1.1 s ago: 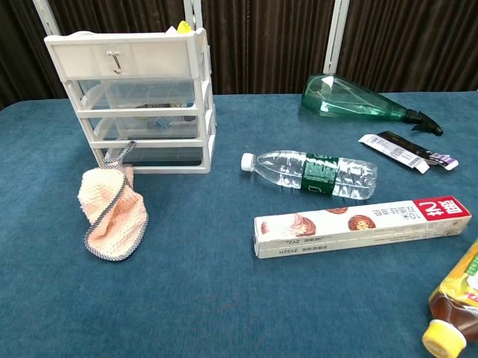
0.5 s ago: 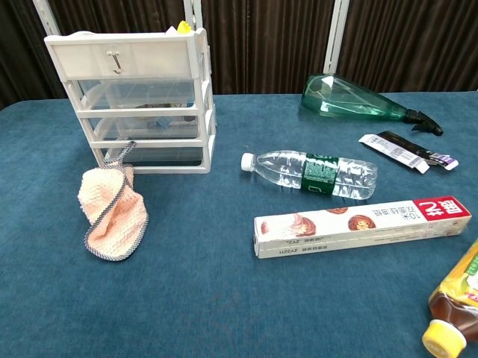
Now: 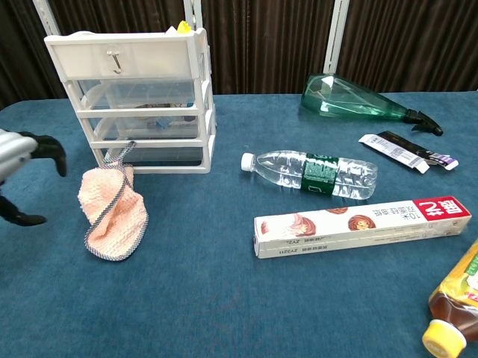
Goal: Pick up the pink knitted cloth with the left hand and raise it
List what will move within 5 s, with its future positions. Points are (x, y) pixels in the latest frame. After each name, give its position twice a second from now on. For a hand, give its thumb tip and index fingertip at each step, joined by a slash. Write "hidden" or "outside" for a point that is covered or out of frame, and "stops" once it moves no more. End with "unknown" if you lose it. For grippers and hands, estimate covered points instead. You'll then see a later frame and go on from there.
pink knitted cloth: (114, 208) (115, 210) (112, 213) (119, 172) (128, 137) (140, 116) (150, 109) (157, 109) (163, 110) (163, 111) (156, 125)
left robot hand: (45, 219)/(63, 175) (93, 223)/(105, 189) (115, 201)/(111, 195) (121, 155)/(117, 148) (132, 115)/(128, 107) (146, 92)/(143, 83) (158, 85)/(155, 77) (166, 85)/(163, 77) (172, 86)/(169, 78) (172, 87)/(169, 80) (164, 103)/(169, 90)

